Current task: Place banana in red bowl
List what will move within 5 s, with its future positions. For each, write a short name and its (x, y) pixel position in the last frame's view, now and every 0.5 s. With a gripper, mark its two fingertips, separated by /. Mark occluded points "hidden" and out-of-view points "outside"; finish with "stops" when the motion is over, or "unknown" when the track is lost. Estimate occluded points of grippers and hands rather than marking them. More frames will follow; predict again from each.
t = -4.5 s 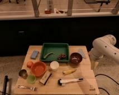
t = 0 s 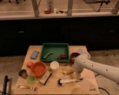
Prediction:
yellow banana: (69, 72) (69, 72) (69, 72) (69, 72) (69, 72) (70, 72) (70, 72) (69, 73) (68, 71) (67, 69) (65, 67)
robot's right gripper: (77, 80)/(72, 68) (77, 80)/(72, 68) (77, 80)/(73, 68) (76, 80)/(72, 68) (75, 79)/(69, 68) (72, 76)/(68, 70) (70, 73)/(69, 72) (70, 73)/(69, 72) (69, 72)/(69, 71) (69, 69)/(68, 68) (67, 66)/(66, 66)

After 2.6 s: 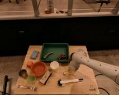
yellow banana: (70, 72) (70, 72) (69, 73) (68, 71) (66, 69) (65, 67) (63, 65) (61, 65) (59, 65) (56, 65) (54, 65)
robot's right gripper: (71, 75)/(69, 71) (70, 73)/(69, 72) (69, 72)/(69, 72) (69, 71)/(69, 70) (68, 68)/(68, 68) (66, 66)/(66, 65) (62, 65)/(61, 65) (57, 65)/(57, 64) (53, 65)/(52, 64) (48, 65)/(48, 64) (44, 65)/(43, 64)

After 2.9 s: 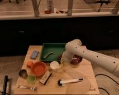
yellow banana: (64, 65) (61, 65) (59, 65) (57, 65) (54, 65) (52, 66) (49, 66) (47, 66) (44, 66) (42, 66) (39, 66)
robot's right gripper: (63, 65)/(62, 65) (58, 65)/(58, 64) (53, 65)/(53, 64) (49, 65)/(48, 64) (44, 65)/(44, 64) (42, 65)/(41, 64) (40, 65)/(39, 64) (39, 65)/(39, 65) (39, 65)/(38, 65) stops

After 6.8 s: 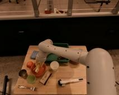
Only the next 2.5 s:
robot's right gripper: (38, 67)/(37, 66) (40, 68)/(34, 66) (44, 68)/(31, 64) stops

